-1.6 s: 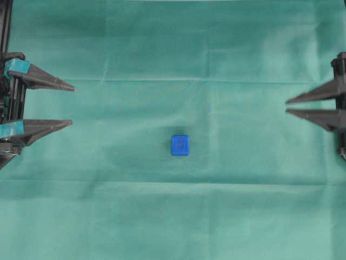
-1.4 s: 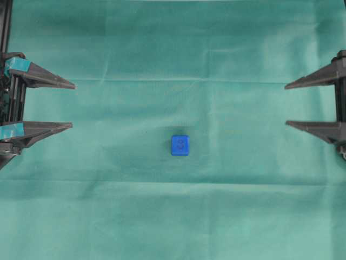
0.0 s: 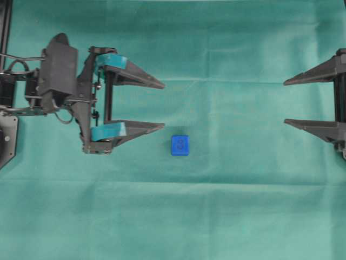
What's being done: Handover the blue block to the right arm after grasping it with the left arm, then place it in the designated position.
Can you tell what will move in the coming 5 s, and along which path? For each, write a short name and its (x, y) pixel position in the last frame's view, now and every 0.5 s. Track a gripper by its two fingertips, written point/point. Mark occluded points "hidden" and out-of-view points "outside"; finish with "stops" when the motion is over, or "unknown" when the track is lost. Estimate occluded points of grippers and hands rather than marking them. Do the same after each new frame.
robot's left gripper: (169, 78)/(167, 131) (178, 85)/(178, 136) (184, 97)/(184, 144) (186, 97)/(186, 144) (186, 96)/(186, 144) (186, 97)/(186, 144) (187, 98)/(187, 144) (190, 113)/(190, 154) (195, 124)/(195, 162) (194, 129)/(194, 165) (195, 140)/(194, 157)
robot's right gripper: (290, 127)/(286, 79) (290, 126)/(286, 77) (289, 125)/(286, 77) (288, 125)/(284, 77) (287, 125)/(284, 78) (287, 126)/(284, 78) (287, 126)/(284, 78) (285, 126)/(282, 79) stops

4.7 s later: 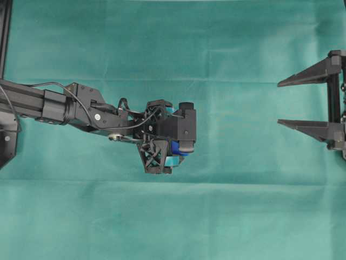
blue block: (180, 145) (179, 143) (177, 137) (171, 121) (168, 118) (168, 118) (168, 118) (171, 116) (166, 110) (159, 105) (157, 102)
robot's left gripper: (194, 132)/(194, 163) (194, 140)/(194, 157) (193, 130)/(192, 149) (188, 110)/(188, 133) (184, 108)/(184, 131) (184, 107)/(184, 130) (184, 107)/(184, 130) (187, 105)/(186, 129) (174, 95)/(173, 120) (170, 92)/(169, 118) (170, 90)/(169, 116)
robot's right gripper: (283, 127)/(280, 80) (283, 127)/(280, 80) (283, 127)/(280, 80) (282, 127)/(280, 80) (282, 127)/(279, 81) (282, 127)/(279, 81) (282, 127)/(279, 81) (282, 128)/(279, 81) (283, 128)/(280, 80) (283, 128)/(280, 79) (284, 126)/(285, 73)

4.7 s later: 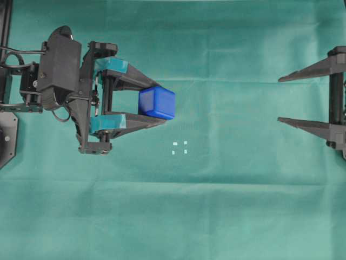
blue block: (157, 103) (157, 101) (157, 100) (157, 99) (157, 99) (157, 99) (157, 99) (156, 98) stops
robot's left gripper: (170, 90)/(169, 116) (170, 89)/(169, 115) (170, 87)/(169, 113) (170, 87)/(169, 112) (170, 86)/(169, 112) (170, 87)/(169, 112) (170, 87)/(169, 112) (169, 87)/(168, 112) (168, 86)/(168, 111) (168, 87)/(167, 112) (168, 78)/(166, 129)
robot's right gripper: (283, 127)/(281, 76) (284, 124)/(289, 76) (279, 123)/(286, 87) (279, 123)/(286, 87) (279, 123)/(286, 87) (245, 128)/(246, 91) (185, 127)/(174, 95) (157, 128)/(142, 100) (155, 122)/(145, 105) (156, 118)/(145, 101) (155, 117)/(145, 99)

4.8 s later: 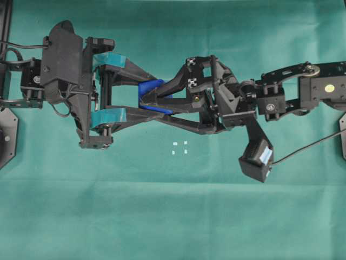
blue block: (155, 96) (155, 95) (194, 96) (202, 99) (208, 99) (210, 99) (211, 99) (211, 99) (213, 99) (217, 102) (225, 110)
robot's left gripper: (168, 86)/(167, 113) (164, 76)/(162, 130) (142, 74)/(139, 129) stops
robot's right gripper: (155, 118)/(145, 99) (155, 118)/(145, 99) (193, 120)/(186, 101) (201, 121)/(194, 98) (203, 121)/(201, 90) (205, 118)/(205, 88) (205, 118)/(205, 88) (205, 118)/(205, 88) (205, 118)/(205, 88) (210, 121)/(210, 92) (217, 128)/(218, 100)

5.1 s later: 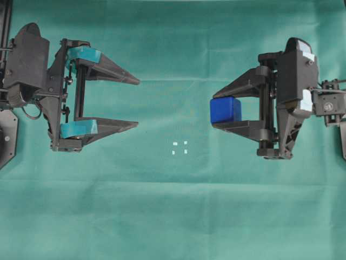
blue block: (225, 110) (225, 110) (223, 112) (201, 132) (186, 141) (178, 145) (176, 146) (183, 150) (186, 153) stops
robot's right gripper: (217, 128)/(218, 100) (217, 128)/(218, 100) (214, 130)/(216, 103) (187, 152)/(188, 128) (174, 157)/(174, 136) (165, 161)/(166, 140) (165, 161)/(166, 140) (164, 167)/(164, 137) (164, 164)/(165, 138) (174, 139)/(175, 107) (199, 116)/(201, 79)

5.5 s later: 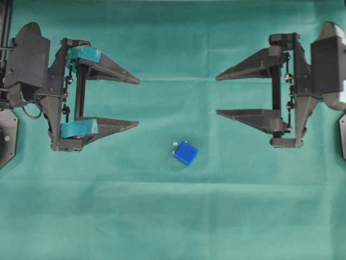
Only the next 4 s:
robot's right gripper: (219, 117)/(219, 79) (233, 119)/(231, 81) stops

